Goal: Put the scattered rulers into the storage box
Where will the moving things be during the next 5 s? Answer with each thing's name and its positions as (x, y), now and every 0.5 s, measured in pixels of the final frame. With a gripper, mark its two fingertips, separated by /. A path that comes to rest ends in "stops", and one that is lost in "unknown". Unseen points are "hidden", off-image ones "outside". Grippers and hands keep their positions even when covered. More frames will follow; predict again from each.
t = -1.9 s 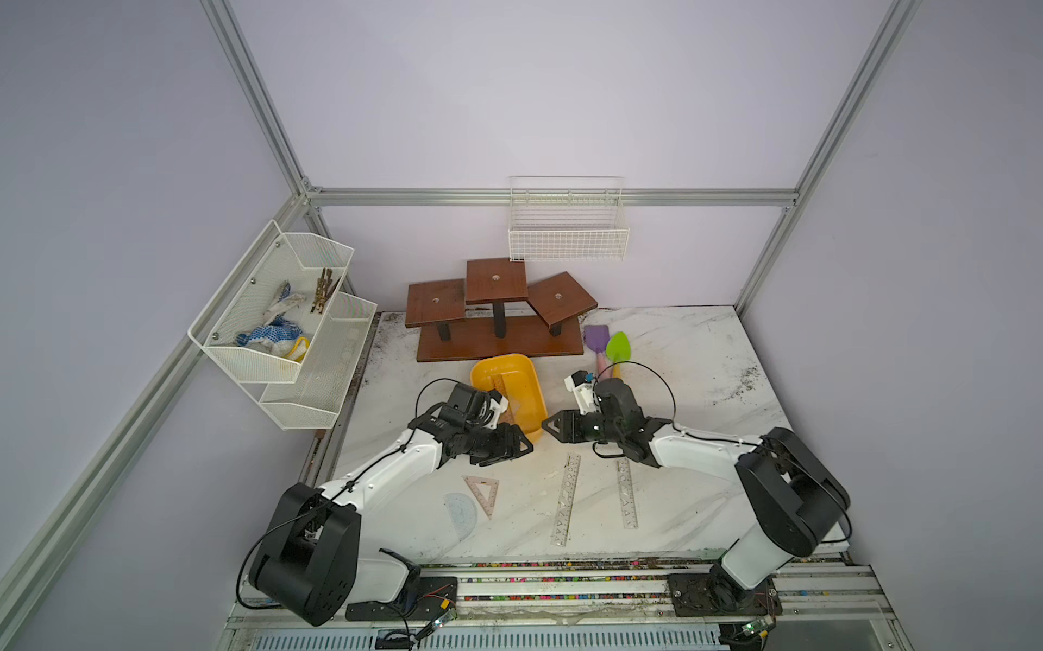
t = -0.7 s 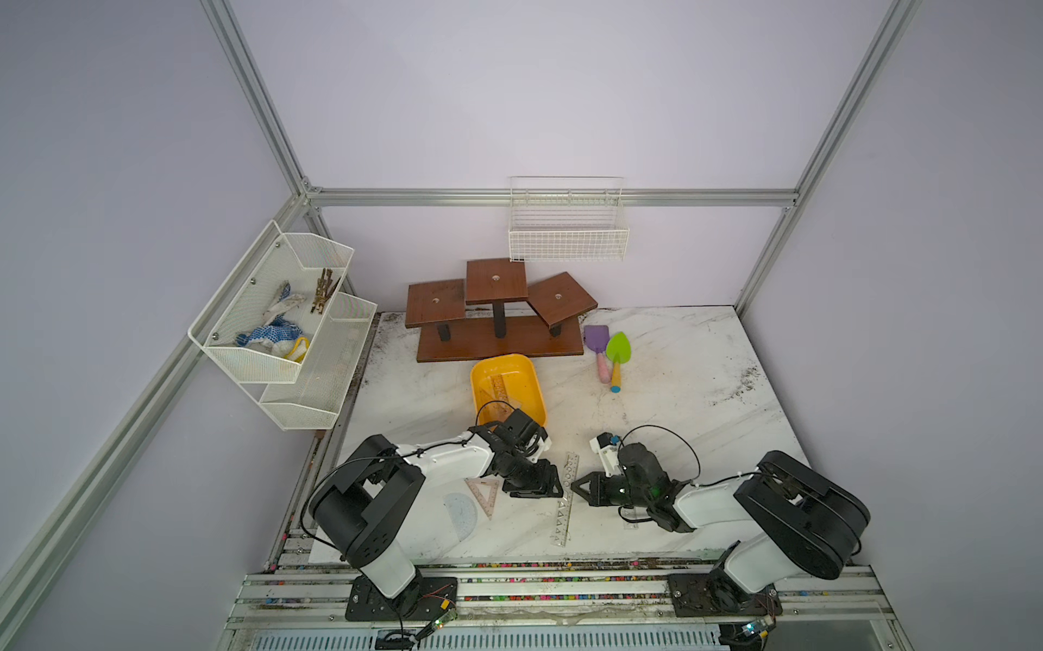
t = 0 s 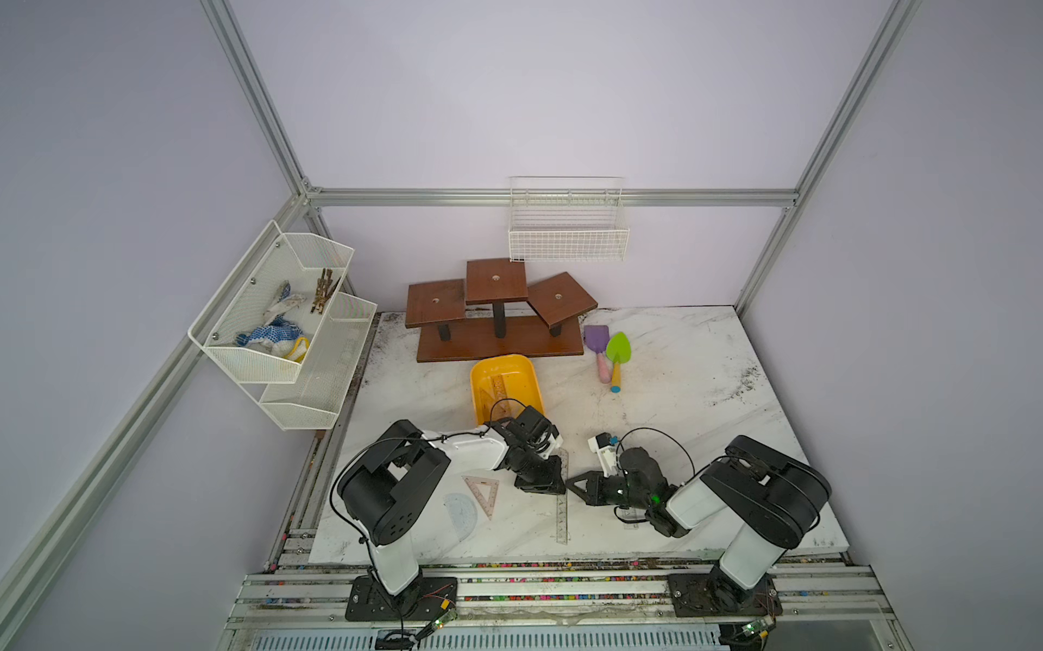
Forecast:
long clear ruler: (562, 496) (570, 446) (543, 426) (515, 405) stops
short clear ruler: (626, 493) (626, 493) (626, 493) (626, 493) (626, 493) (623, 493) (605, 490) (592, 490) (583, 491) stops
robot's left gripper: (561, 492)/(565, 492) (572, 436)/(573, 436) (524, 380)/(524, 380) (521, 396)/(528, 394) (536, 393)/(558, 390) (554, 462)/(579, 465) (546, 476)/(570, 478) (549, 476)/(572, 478) (552, 479)/(573, 479) stops
robot's right gripper: (567, 485)/(568, 485) (578, 441)/(580, 441) (579, 435)/(581, 435) (582, 431)/(584, 431) (599, 452)/(615, 454) (608, 488)/(632, 490) (584, 477)/(599, 479) (594, 503)/(612, 505) (579, 506)/(589, 507) (586, 483)/(587, 483) (582, 486)/(583, 486)

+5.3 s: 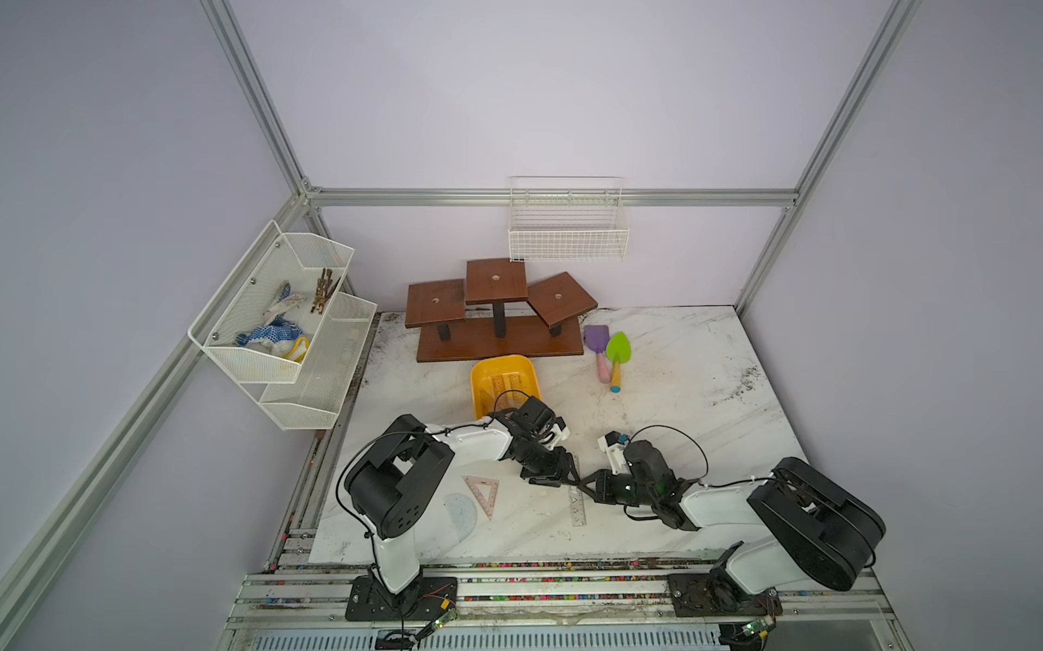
short clear ruler: (575, 490) (575, 490) (574, 490) (572, 489) (569, 488) (569, 488) (572, 490) (576, 483) (556, 445) (529, 405) (521, 405)
robot's left gripper: (561, 484)/(579, 483) (567, 484)/(581, 483) (565, 484)/(580, 483) (559, 481)/(576, 479) (559, 481)/(575, 480) (564, 482)/(570, 481) (568, 483)/(569, 483) (573, 477)/(573, 477) (557, 448)/(558, 448) (522, 382)/(522, 382) (521, 397)/(521, 397)
robot's right gripper: (579, 485)/(581, 485) (580, 486)/(581, 486) (581, 485)/(583, 485) (575, 481)/(577, 481) (575, 481)/(576, 481) (573, 480)/(574, 480) (578, 481)/(579, 481) (588, 479)/(591, 479) (587, 469)/(590, 470) (573, 453)/(575, 453) (571, 449)/(573, 450)

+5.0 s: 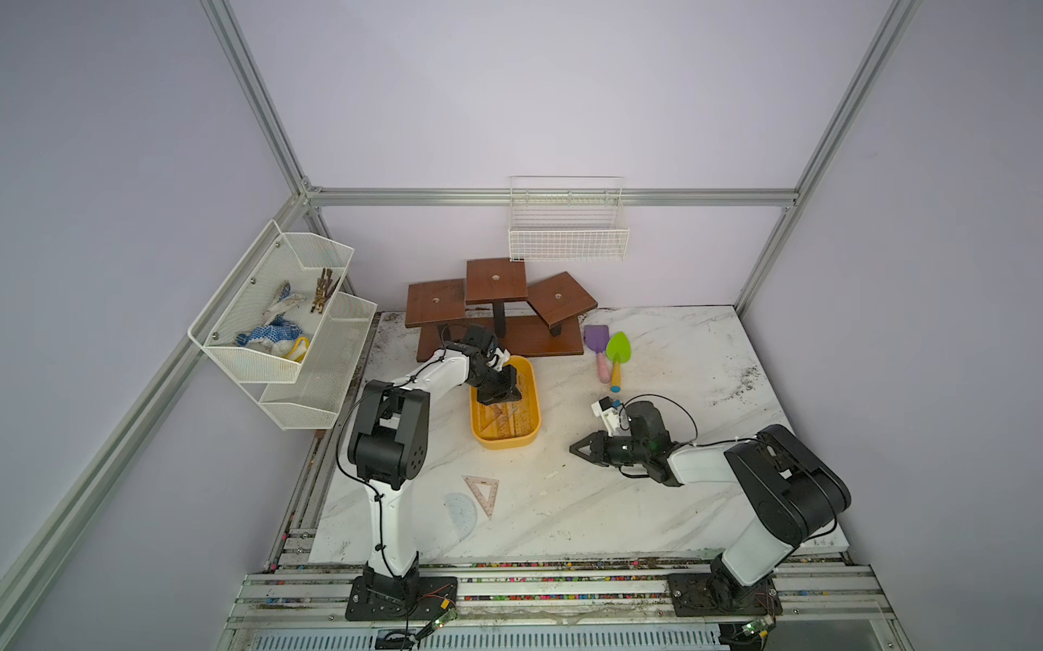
pink triangle ruler: (484, 493) (484, 493) (484, 493) (485, 493) (495, 498) (515, 505) (518, 506) (526, 496) stops
robot's left gripper: (521, 397)/(521, 397) (492, 398)/(517, 390) (438, 470)/(466, 452) (462, 483)/(485, 467) (479, 491)/(502, 477) (499, 495)/(521, 482) (510, 511)/(535, 500) (525, 499)/(548, 489) (501, 461)/(523, 450) (502, 469)/(524, 458) (505, 477)/(527, 466)
robot's right gripper: (571, 449)/(573, 450) (567, 448)/(569, 449) (530, 472)/(533, 471) (523, 479)/(526, 478) (523, 479)/(526, 477) (524, 480)/(526, 479) (533, 481)/(535, 481) (542, 478)/(543, 477) (533, 485)/(535, 484) stops

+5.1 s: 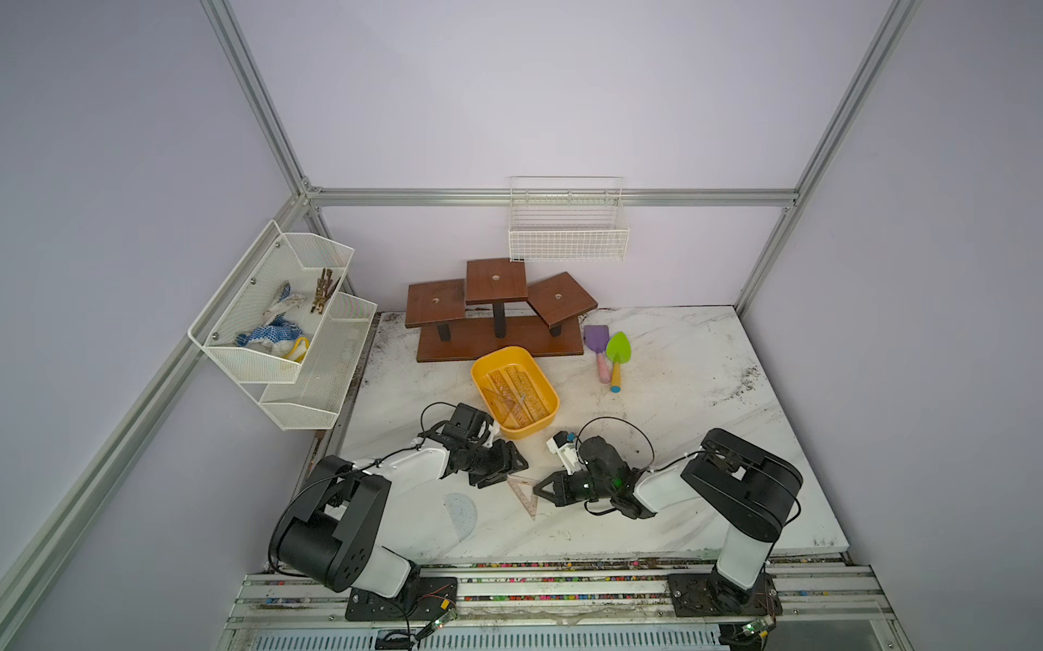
pink triangle ruler: (525, 495) (526, 482) (525, 432) (521, 390) (521, 400) stops
clear blue protractor: (461, 516) (461, 516) (461, 516) (461, 516) (461, 516) (461, 516) (461, 507) (461, 492) (466, 488) (473, 490) (477, 492)
robot's left gripper: (507, 477)/(527, 467) (522, 478)/(522, 478) (523, 381)/(524, 381) (525, 378)/(526, 378) (511, 384)/(534, 377) (409, 452)/(440, 433) (399, 460)/(428, 435) (426, 475)/(452, 450) (442, 498)/(468, 473) (455, 507)/(480, 483) (463, 489)/(485, 469)
robot's right gripper: (535, 491)/(536, 491) (535, 491)/(536, 490) (547, 449)/(548, 448) (551, 443)/(552, 443) (548, 442)/(549, 441) (457, 503)/(479, 479) (449, 527)/(477, 492) (469, 503)/(494, 478) (479, 488)/(497, 474) (485, 496)/(496, 488) (490, 497)/(497, 492)

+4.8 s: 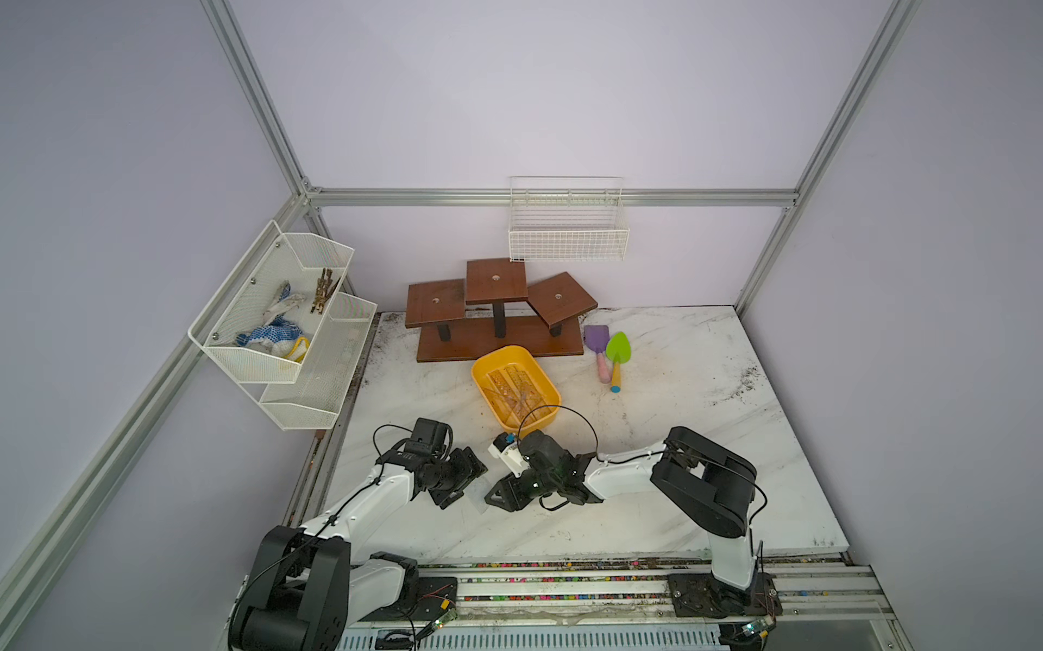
robot's right gripper: (486, 500)/(495, 493) (484, 485)/(486, 484) stops

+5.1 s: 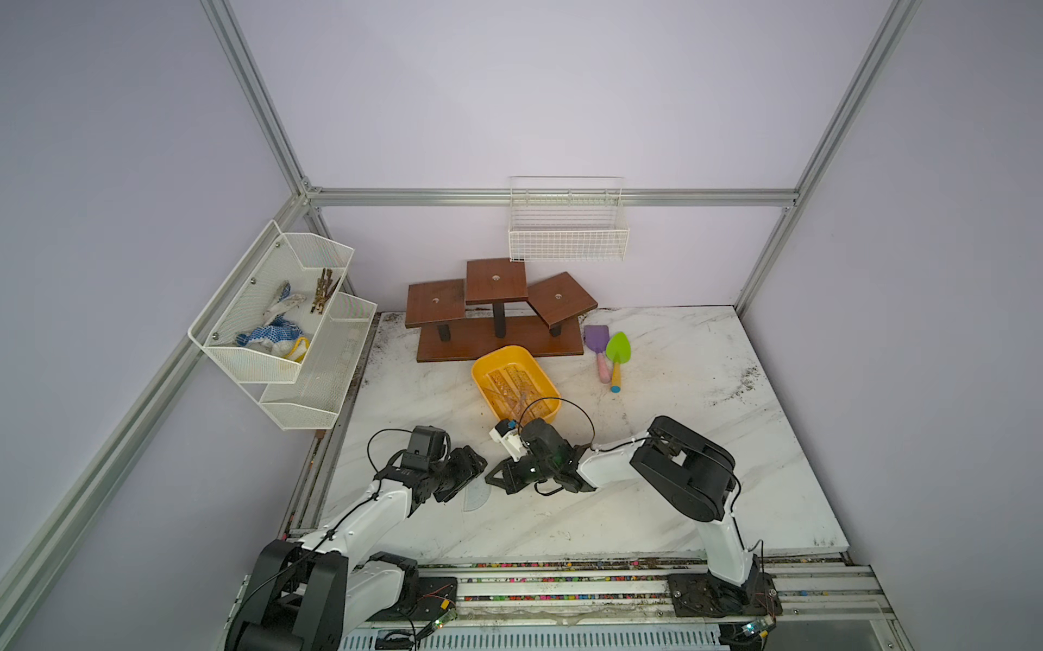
clear blue protractor: (474, 493) (474, 493) (476, 493) (479, 492) (483, 494) (492, 430) (532, 388) (536, 393) stops
robot's left gripper: (466, 483)/(487, 466) (469, 482)/(488, 466) (468, 484)/(488, 468) (469, 489)/(489, 473) (485, 489)/(486, 488) (494, 421)/(495, 421) (531, 377)/(532, 376) (536, 386)/(540, 383) (519, 391)/(543, 380) (445, 388)/(487, 389) (413, 405)/(452, 405)
robot's right gripper: (486, 480)/(487, 480) (488, 482)/(489, 481) (490, 483)/(492, 483) (492, 485)/(493, 484) (491, 486)/(492, 485) (522, 425)/(523, 424) (559, 409)/(560, 409) (562, 408)/(563, 408) (557, 396)/(562, 396) (608, 380)/(646, 374) (664, 408)/(706, 411)

